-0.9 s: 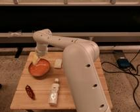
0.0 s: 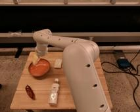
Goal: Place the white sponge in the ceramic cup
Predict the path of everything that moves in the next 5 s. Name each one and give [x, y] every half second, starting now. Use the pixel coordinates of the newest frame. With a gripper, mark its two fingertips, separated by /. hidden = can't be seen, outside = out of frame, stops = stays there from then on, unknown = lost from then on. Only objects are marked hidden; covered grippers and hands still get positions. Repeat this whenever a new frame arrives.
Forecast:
robot's right gripper: [34, 65]/[45, 58] [34, 65]/[45, 58] [34, 65]/[45, 58] [35, 65]/[47, 58] [49, 61]/[60, 55] [56, 61]/[67, 56] [54, 60]/[65, 55] [54, 62]/[65, 57] [53, 63]/[64, 59] [55, 64]/[61, 62] [57, 60]/[58, 59]

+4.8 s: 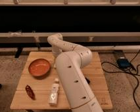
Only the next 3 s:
white sponge: [58, 64] [58, 59] [59, 54] [65, 55] [68, 57] [69, 59] [70, 60]
robot's right gripper: [57, 62]/[59, 61] [57, 55]/[57, 55] [58, 52]/[59, 51] [65, 51]/[66, 51] [65, 54]/[70, 53] [64, 58]/[76, 53] [64, 58]/[77, 53]

